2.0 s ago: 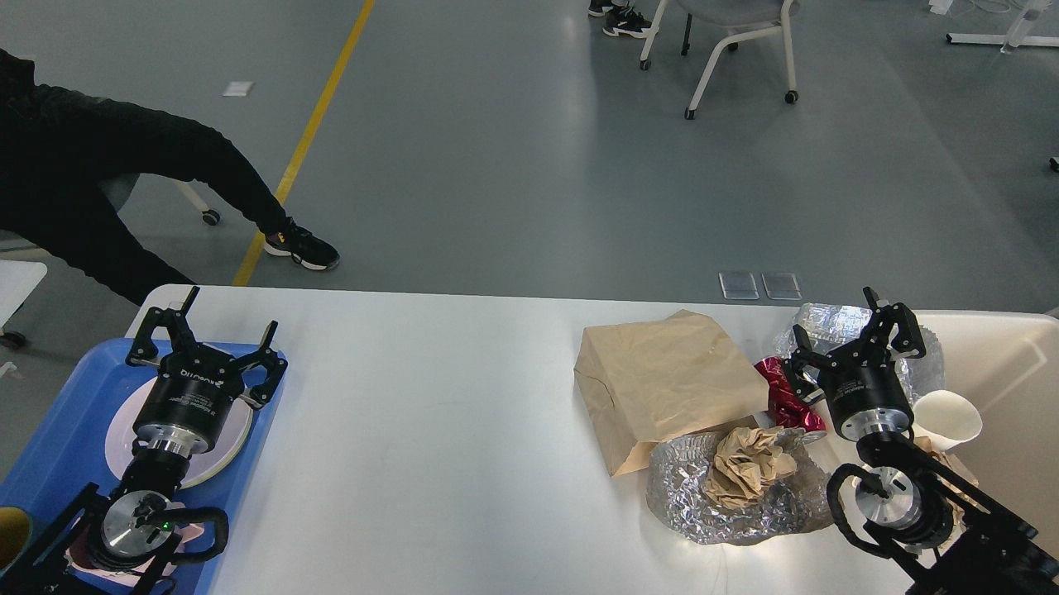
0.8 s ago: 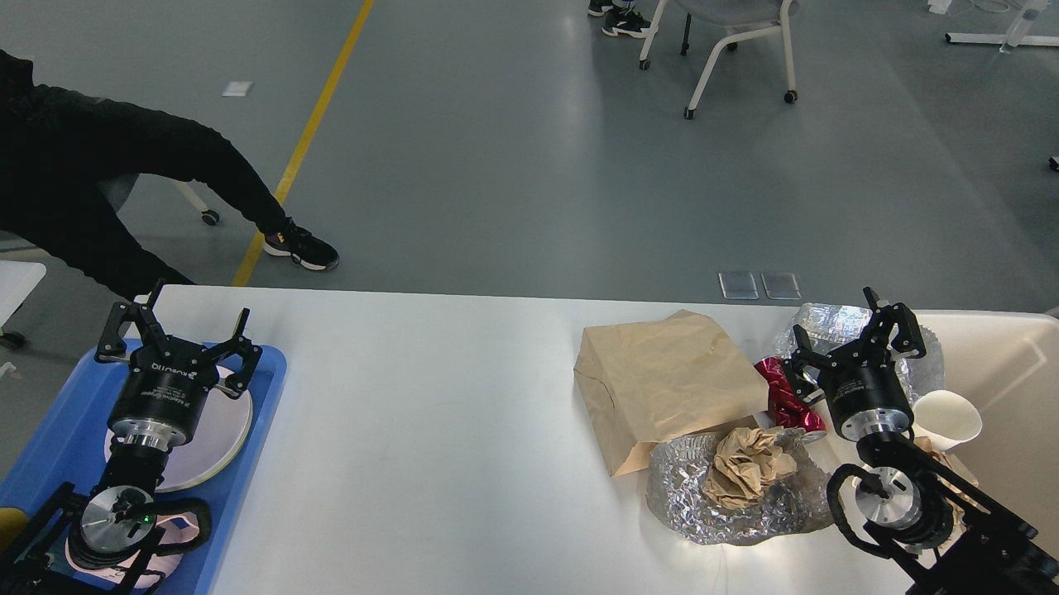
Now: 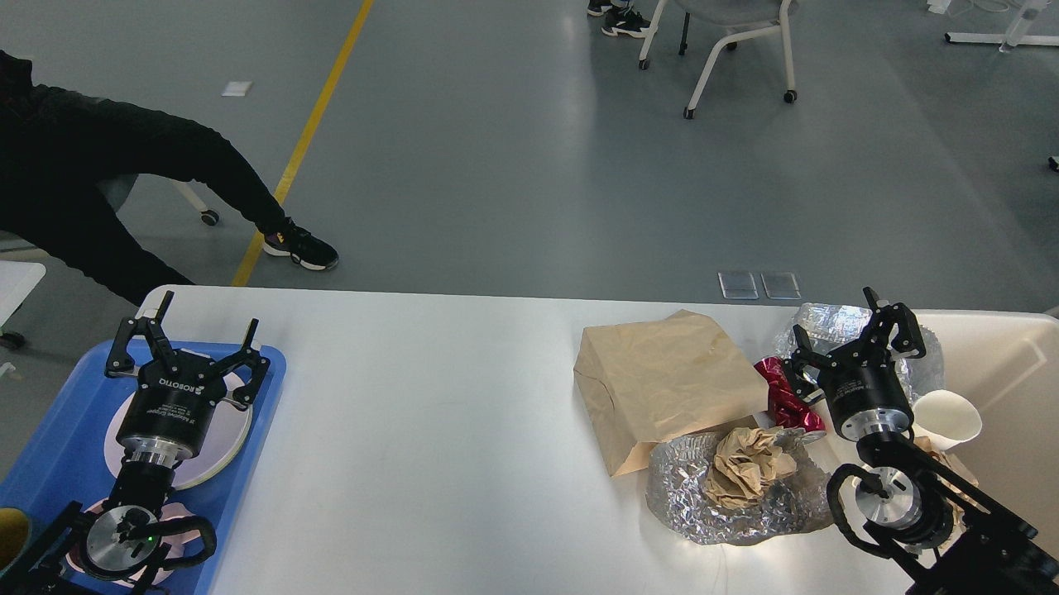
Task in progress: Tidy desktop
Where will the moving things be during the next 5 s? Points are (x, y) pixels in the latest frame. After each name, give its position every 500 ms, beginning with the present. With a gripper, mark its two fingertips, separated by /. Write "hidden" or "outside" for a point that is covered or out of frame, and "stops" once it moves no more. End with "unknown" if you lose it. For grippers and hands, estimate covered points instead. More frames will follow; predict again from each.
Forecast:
robot's right gripper: (865, 282)/(801, 317) (865, 282)/(801, 317) (864, 283)/(800, 318) (939, 270)/(868, 304) (975, 287)/(905, 323) (956, 314)/(888, 348) (908, 289)/(838, 323) (926, 250)/(856, 291) (817, 227)/(816, 288) (757, 274)/(802, 321) (741, 308)/(833, 313)

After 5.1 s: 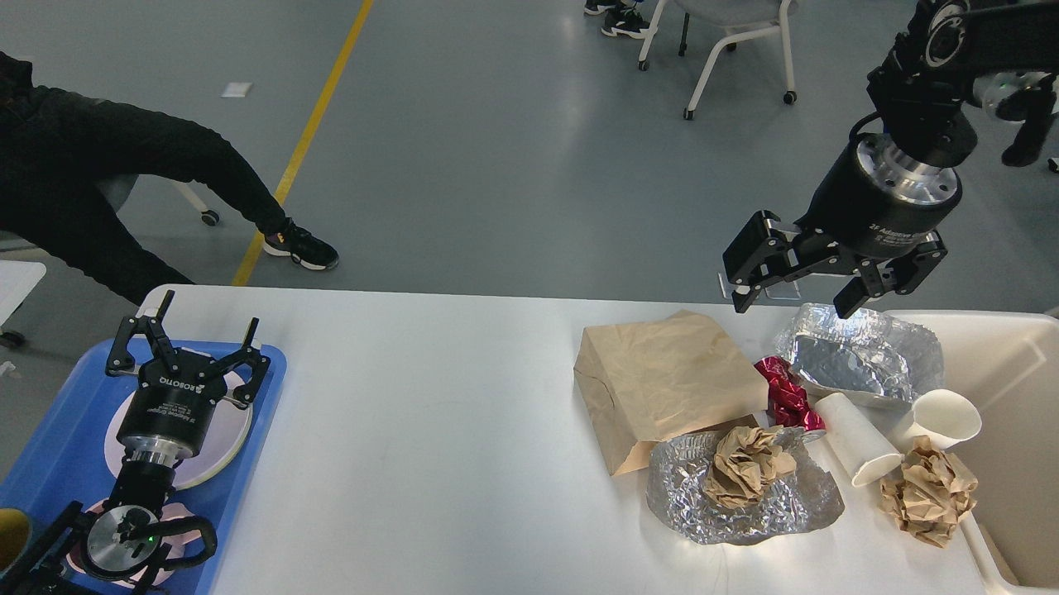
brown paper bag: (667, 385) (667, 385) (667, 385) (667, 385) (665, 385) (648, 386) (635, 385) (630, 383) (682, 321) (754, 261) (903, 199)
flattened foil plate: (743, 488) (743, 488) (743, 488) (743, 488) (741, 486) (731, 472) (722, 468) (728, 499) (730, 505) stops
crumpled brown paper: (748, 466) (748, 466) (748, 466) (748, 466) (746, 465) (735, 459) (728, 458) (741, 486) (730, 479) stops
robot's right gripper: (747, 309)/(842, 311) (736, 324)/(840, 323) (635, 341)/(717, 345) (581, 400)/(648, 392) (587, 424)/(648, 410) (614, 424)/(614, 424) (611, 419)/(611, 419) (604, 399)/(604, 399) (632, 293)/(632, 293) (745, 215)/(745, 215) (950, 173)/(950, 173)

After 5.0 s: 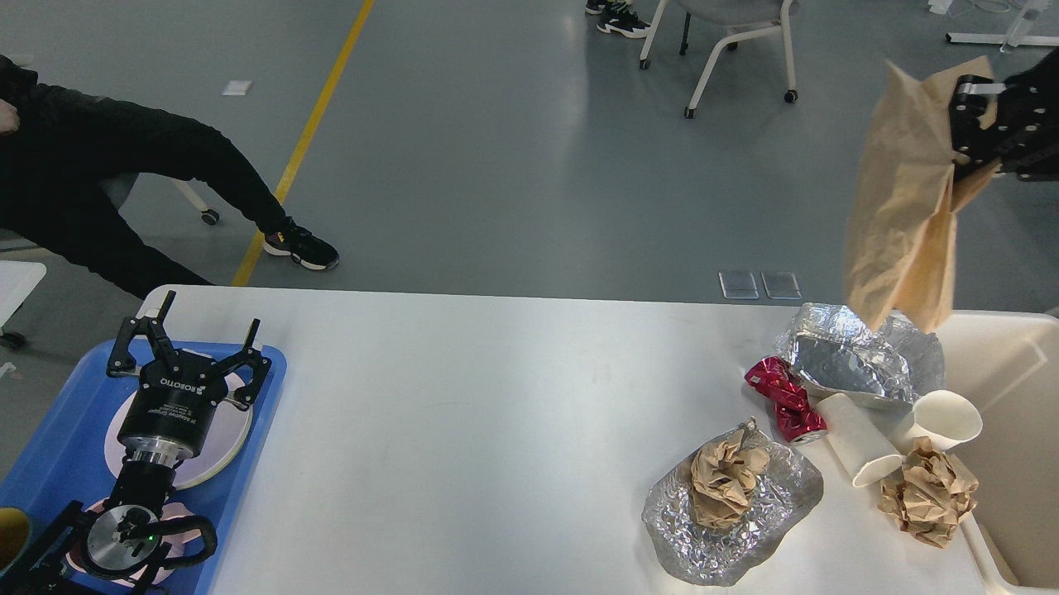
brown paper bag: (908, 197) hidden hidden (1021, 504) (1008, 507) (990, 531) stops
robot's right gripper: (965, 173)/(965, 173) outside outside (1027, 491)/(1027, 491) (1025, 452)/outside outside (932, 292)/(1025, 318) (795, 342)/(893, 358) (791, 367)/(879, 387) (790, 482)/(865, 519) (767, 516)/(814, 558)

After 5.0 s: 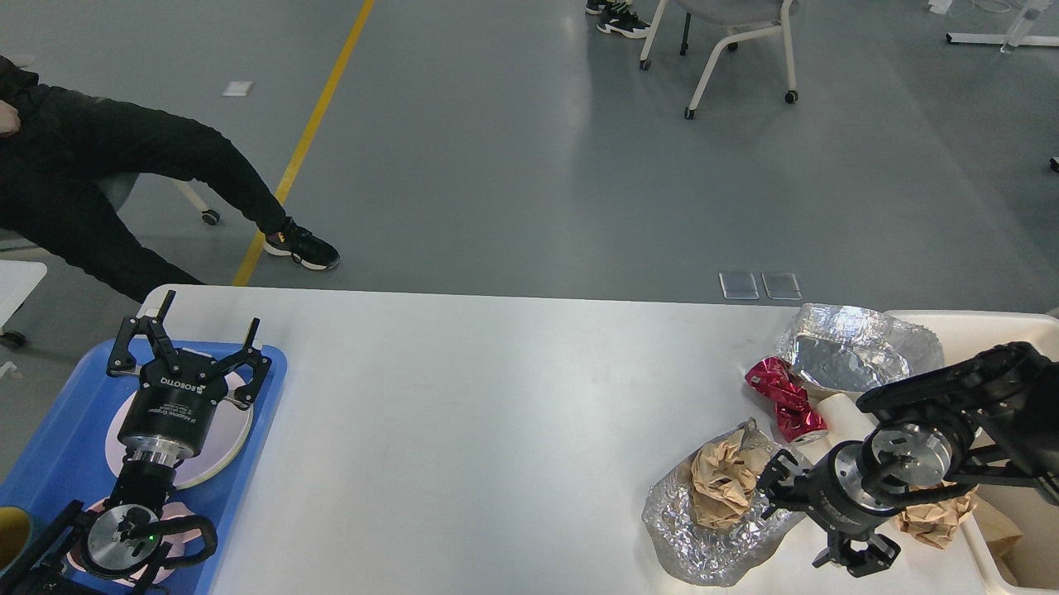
flattened foil plate: (731, 507) (731, 511) (729, 517) (728, 522) (718, 518) (702, 493) (737, 428) (777, 366) (894, 332) (1051, 340) (1047, 413)
crumpled brown paper: (726, 479) (729, 484) (732, 490) (736, 497) (724, 490) (706, 463) (732, 396) (764, 332) hidden hidden hidden
robot's right gripper: (766, 517)/(814, 559) (771, 533)/(802, 563) (770, 551)/(770, 551) (768, 567)/(768, 567) (766, 568)/(766, 568) (756, 533)/(756, 533) (769, 382)/(769, 382) (857, 367)/(857, 367) (974, 334)/(974, 334) outside outside

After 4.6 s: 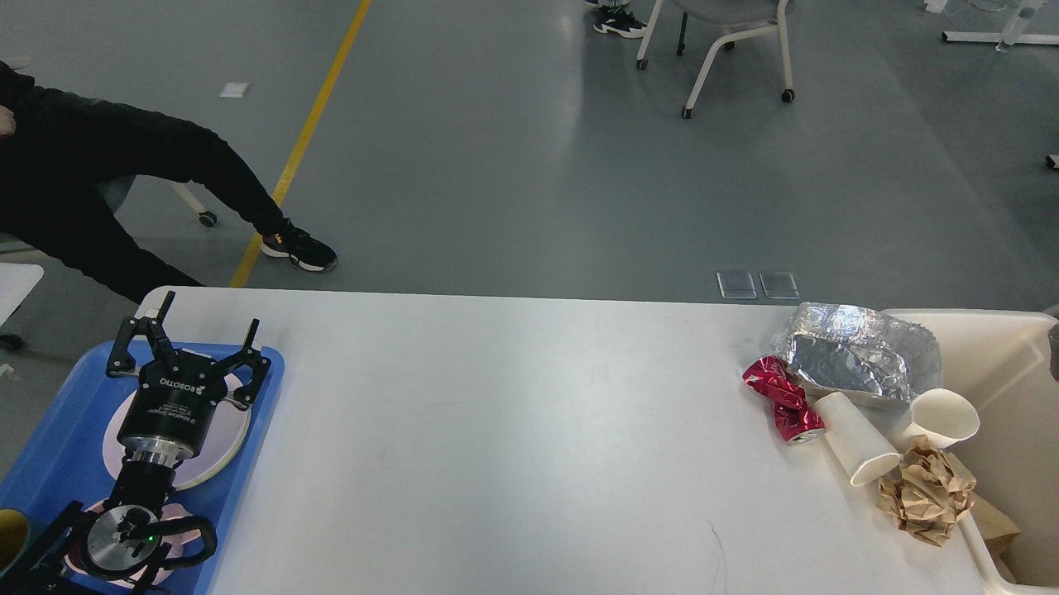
flattened foil plate: (1056, 350) (1044, 438) (1032, 497) (1021, 487) (1020, 483) (1006, 512) (999, 531) stops
crumpled brown paper: hidden hidden (1018, 481) (987, 492) (984, 510) hidden hidden hidden hidden hidden hidden
robot's right gripper: outside outside outside outside (1033, 498)/outside (1029, 498)/outside outside (974, 302)/outside (816, 288)/(914, 302) (798, 313)/(905, 323) (791, 294)/(862, 338)

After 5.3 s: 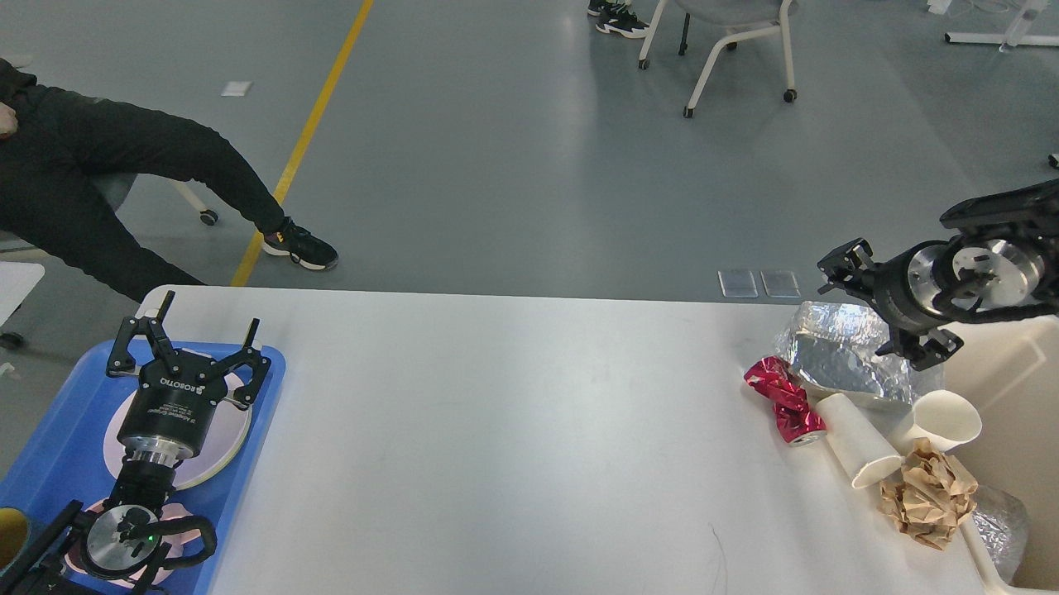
foil tray: (859, 354) (859, 354) (859, 354) (859, 354) (859, 354) (859, 354) (824, 352) (828, 322) (844, 259) (858, 264) (946, 241)
crushed red can: (786, 400) (786, 400) (786, 400) (762, 405) (729, 411) (698, 418) stops
white paper cup: (857, 441) (857, 441) (857, 441) (849, 446) (837, 452) (832, 456) (817, 467) (825, 468) stops
robot's right gripper: (828, 289)/(881, 344) (833, 326)/(867, 382) (835, 335)/(866, 391) (834, 354)/(864, 410) (835, 366)/(857, 411) (832, 385)/(845, 410) (830, 403)/(830, 403) (829, 371)/(829, 371) (888, 295)/(888, 295) (885, 304)/(885, 304) (944, 253)/(944, 253)

